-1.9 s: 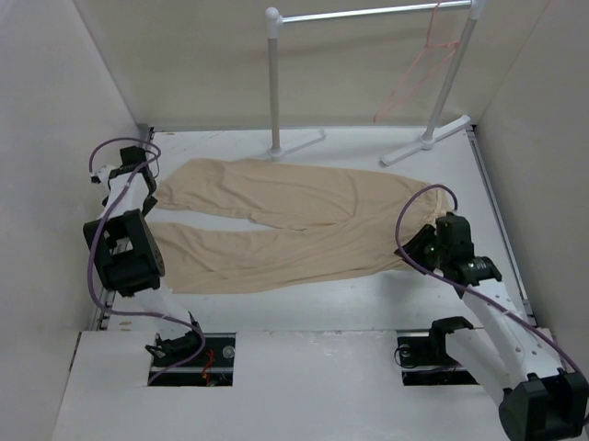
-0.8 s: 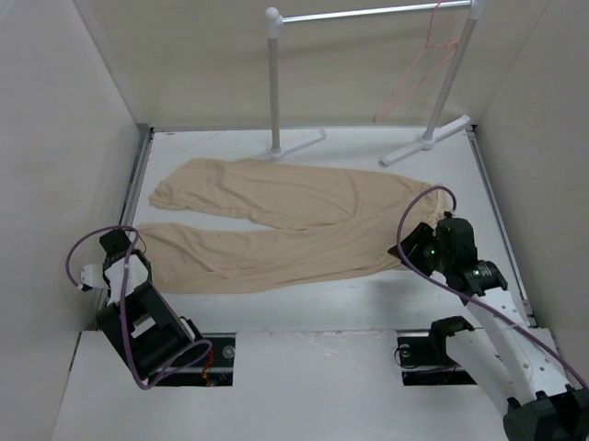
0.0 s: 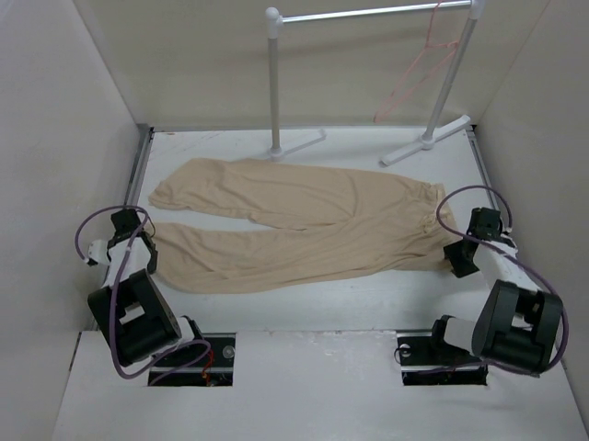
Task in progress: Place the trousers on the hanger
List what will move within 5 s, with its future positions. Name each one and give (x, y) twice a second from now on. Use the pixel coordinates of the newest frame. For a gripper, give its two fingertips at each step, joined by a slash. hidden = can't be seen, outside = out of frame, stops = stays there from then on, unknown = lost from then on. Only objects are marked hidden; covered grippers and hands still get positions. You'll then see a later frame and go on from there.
beige trousers: (298, 225) (299, 222) (299, 214) (300, 192) (299, 186) (298, 182) (298, 182) (298, 182) (299, 186) (302, 210) (302, 238)
robot's left gripper: (148, 269)/(149, 267) (123, 265)/(123, 262) (119, 211)/(120, 209) (134, 147)/(135, 145) (149, 142)/(151, 138) (154, 179)/(160, 164) (167, 213)/(171, 194) (165, 201)/(166, 192) (158, 202)/(158, 199) (142, 222)/(143, 219) (134, 270)/(139, 254)
robot's right gripper: (448, 258)/(453, 270) (458, 241)/(458, 241) (444, 230)/(444, 230) (450, 179)/(450, 179) (437, 155)/(441, 162) (440, 157)/(442, 160) (430, 181)/(438, 195) (437, 196)/(443, 209) (446, 204)/(447, 205) (462, 245)/(462, 246) (472, 248)/(476, 269)

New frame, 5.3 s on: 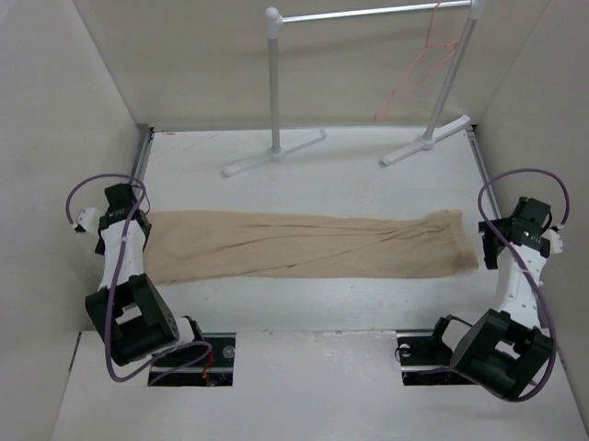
robot's left gripper: (132, 259)/(139, 241) (246, 223)/(251, 218) (298, 242)/(303, 239) (299, 258)/(305, 254) (299, 260)/(305, 256) (303, 260)/(312, 256) (322, 256)/(334, 255) (329, 255)/(338, 256) (333, 259)/(337, 259) (335, 262)/(338, 263) (331, 269)/(339, 270)
robot's right gripper: (482, 233)/(486, 257) (391, 222)/(391, 222) (374, 217)/(382, 222) (380, 220)/(380, 220) (387, 206)/(387, 206) (397, 197)/(405, 202) (401, 237)/(410, 243) (410, 232)/(416, 236) (416, 231)/(416, 231) (425, 248)/(425, 248) (434, 229)/(442, 238)

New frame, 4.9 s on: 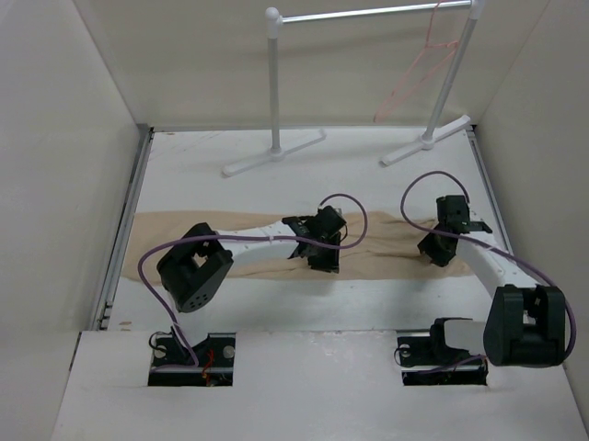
beige trousers: (300, 245) (300, 245) (300, 245) (300, 245) (300, 245) (298, 245) (297, 241) (315, 238) (337, 235) (318, 237) (297, 240)
robot's left gripper: (331, 270)/(338, 271) (338, 257)/(346, 257) (315, 258)/(323, 257) (304, 245)/(317, 243) (257, 226)/(266, 220) (242, 222)/(249, 213) (238, 218)/(245, 208) (262, 229)/(272, 220) (242, 212)/(255, 201) (162, 242)/(169, 224) (175, 246)/(184, 230)
robot's right gripper: (423, 252)/(431, 259) (449, 210)/(459, 221) (468, 218)/(468, 218) (471, 201)/(481, 216) (462, 242)/(472, 263) (453, 256)/(462, 278) (456, 254)/(456, 255) (502, 205)/(502, 207) (441, 163)/(442, 164) (265, 185)/(272, 186) (280, 233)/(289, 234)

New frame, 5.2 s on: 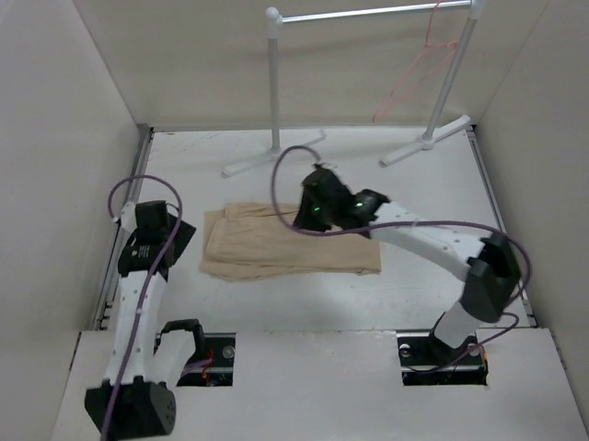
robot's left gripper: (180, 245)/(190, 230) (206, 264)/(219, 254) (212, 250)/(216, 246) (201, 249)/(204, 246) (193, 264)/(203, 252) (219, 233)/(231, 227) (217, 229)/(220, 228) (214, 226)/(227, 218) (219, 233)/(222, 232) (206, 228)/(216, 221) (235, 259)/(243, 253)
robot's right gripper: (293, 226)/(298, 227) (347, 255)/(359, 259) (358, 251)/(372, 257) (366, 253)/(379, 260) (371, 250)/(384, 256) (349, 260)/(359, 263) (362, 271)/(364, 272) (360, 271)/(367, 274) (364, 273)/(368, 274) (366, 258)/(368, 259) (364, 259)/(364, 259)

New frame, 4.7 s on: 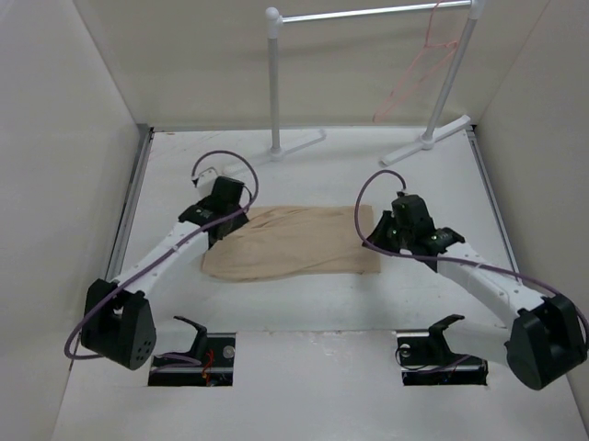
pink wire hanger: (420, 68) (420, 68) (420, 68) (420, 68) (417, 60) (419, 72) (408, 135) (397, 204) (387, 231) (378, 243) (367, 248)
robot's left gripper: (229, 224)/(239, 218) (225, 260)/(234, 253) (226, 244)/(234, 238) (250, 249)/(254, 247) (249, 250)/(256, 246) (261, 210)/(276, 201) (342, 176)/(358, 174) (382, 205)/(393, 205) (383, 213)/(385, 213) (369, 230)/(371, 229) (352, 237)/(354, 236)
robot's right gripper: (364, 244)/(364, 244) (362, 257)/(366, 260) (384, 147)/(384, 147) (395, 71)/(402, 78) (388, 81)/(388, 81) (389, 107)/(389, 107) (373, 207)/(373, 207) (374, 238)/(374, 238) (379, 240)/(386, 244) (379, 240)/(382, 242) (360, 242)/(365, 246)

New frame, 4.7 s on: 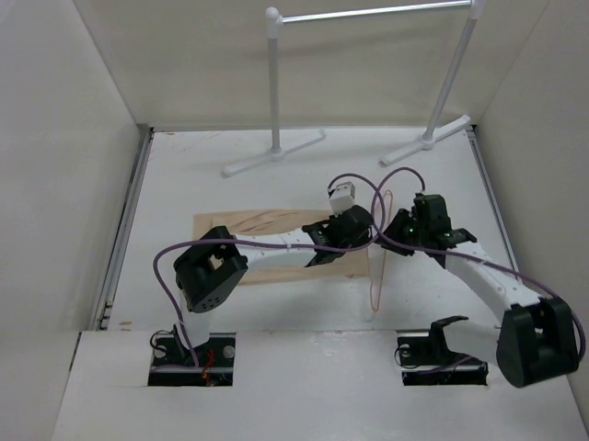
beige trousers: (281, 245) (281, 245) (283, 246) (291, 247) (292, 246) (289, 210) (295, 218) (306, 229) (300, 219) (326, 173) (393, 104)
pink wire hanger: (375, 247) (361, 248) (327, 239) (284, 241) (286, 236) (283, 180) (294, 179) (300, 187) (307, 175) (332, 127) (405, 74)
robot's left gripper: (366, 231)/(368, 231) (350, 237)/(353, 236) (306, 227)/(308, 226) (269, 232)/(271, 231) (277, 219)/(280, 218) (279, 154)/(282, 154) (298, 158)/(301, 158) (304, 166)/(307, 166) (288, 146)/(310, 143) (235, 158)/(272, 148) (207, 237)/(238, 219)
robot's right gripper: (375, 241)/(380, 244) (360, 244)/(362, 245) (367, 231)/(367, 231) (374, 244)/(374, 244) (372, 245)/(376, 249) (371, 195)/(382, 199) (301, 209)/(312, 207) (290, 214)/(291, 214) (302, 192)/(302, 192) (343, 111)/(343, 111) (385, 65)/(385, 65)

